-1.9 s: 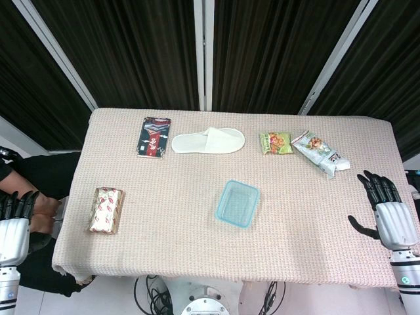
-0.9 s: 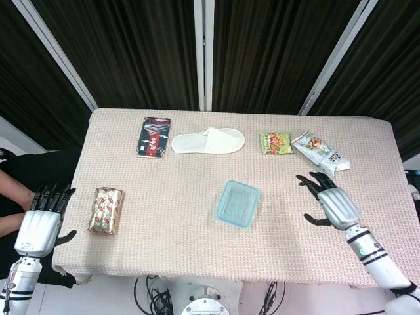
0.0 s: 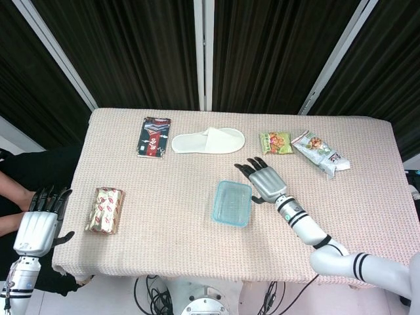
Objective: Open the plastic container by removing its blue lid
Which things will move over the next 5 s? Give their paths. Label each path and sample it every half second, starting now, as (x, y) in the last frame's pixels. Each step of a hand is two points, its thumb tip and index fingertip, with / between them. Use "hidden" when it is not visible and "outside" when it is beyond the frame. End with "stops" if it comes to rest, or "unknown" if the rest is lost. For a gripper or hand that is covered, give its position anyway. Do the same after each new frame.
blue plastic lid: (232, 203) (215, 203) (217, 201) (219, 201) (226, 198) (228, 198) (228, 198) (228, 198) (228, 198) (228, 198) (221, 198)
clear plastic container: (232, 204) (215, 203) (217, 202) (219, 201) (226, 199) (228, 198) (228, 198) (228, 198) (228, 198) (228, 198) (221, 199)
left robot hand: (73, 232)/(72, 190) (70, 232)/(68, 190) (73, 232)/(70, 190) (72, 233)/(70, 190) (90, 226)/(96, 185) (134, 217)/(154, 178) (178, 211)/(206, 176) (200, 211)/(230, 178) (209, 210)/(237, 178) (211, 210)/(236, 177) (202, 211)/(221, 177)
right robot hand: (253, 198)/(235, 165) (228, 188)/(209, 157) (224, 209)/(200, 184) (208, 230)/(180, 212) (228, 230)/(202, 210) (271, 215)/(257, 194) (300, 207)/(296, 184) (306, 209)/(303, 186) (308, 211)/(304, 189) (301, 216)/(296, 195) (257, 232)/(247, 195)

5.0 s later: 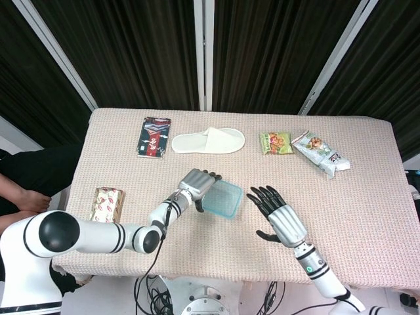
blue plastic lid: (221, 198) (220, 197) (220, 197) (220, 196) (220, 196) (221, 196) (221, 195) (220, 195) (220, 195) (220, 193) (232, 181)
left robot hand: (202, 211)/(221, 177) (203, 211)/(221, 176) (204, 211)/(220, 176) (205, 211)/(220, 176) (205, 210)/(220, 175) (205, 210)/(221, 175) (205, 210)/(221, 175) (205, 211)/(222, 177) (206, 213)/(224, 175) (199, 207)/(218, 169) (179, 197)/(193, 156)
right robot hand: (257, 232)/(247, 195) (243, 223)/(234, 189) (233, 219)/(224, 186) (230, 218)/(220, 186) (232, 217)/(222, 184) (232, 216)/(223, 182) (232, 214)/(224, 180) (233, 208)/(224, 184) (230, 203)/(228, 198) (233, 203)/(232, 198) (244, 195)/(242, 191)

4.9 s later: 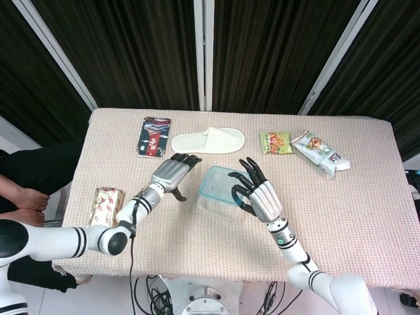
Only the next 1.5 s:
blue plastic lid: (224, 185) (266, 166) (276, 190) (281, 205)
left robot hand: (186, 199)/(201, 159) (154, 186)/(158, 141) (121, 183)/(120, 138) (63, 193)/(54, 146)
right robot hand: (236, 199)/(234, 194) (277, 182)/(275, 177) (292, 193)/(289, 159) (338, 203)/(343, 165)

